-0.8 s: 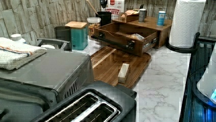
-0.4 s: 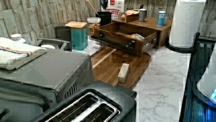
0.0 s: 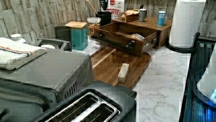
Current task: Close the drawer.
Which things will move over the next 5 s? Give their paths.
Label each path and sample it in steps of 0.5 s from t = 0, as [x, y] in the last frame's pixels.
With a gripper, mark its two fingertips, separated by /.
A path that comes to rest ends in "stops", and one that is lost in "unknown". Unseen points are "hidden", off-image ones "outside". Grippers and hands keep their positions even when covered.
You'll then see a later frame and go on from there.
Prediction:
wooden drawer with black handle: [126, 37] [126, 37] [126, 37] [126, 37] [126, 37] [126, 37] [126, 37] [130, 35] [135, 32] [140, 30] [141, 30]
black robot gripper: [105, 10]/[104, 9] [106, 30]/[104, 29] [107, 50]/[105, 50] [107, 57]/[105, 57] [108, 58]/[106, 57] [107, 56]/[105, 55] [107, 50]/[105, 49] [112, 46]/[110, 45] [119, 42]/[117, 41] [125, 39]/[123, 38] [125, 39]/[123, 38]

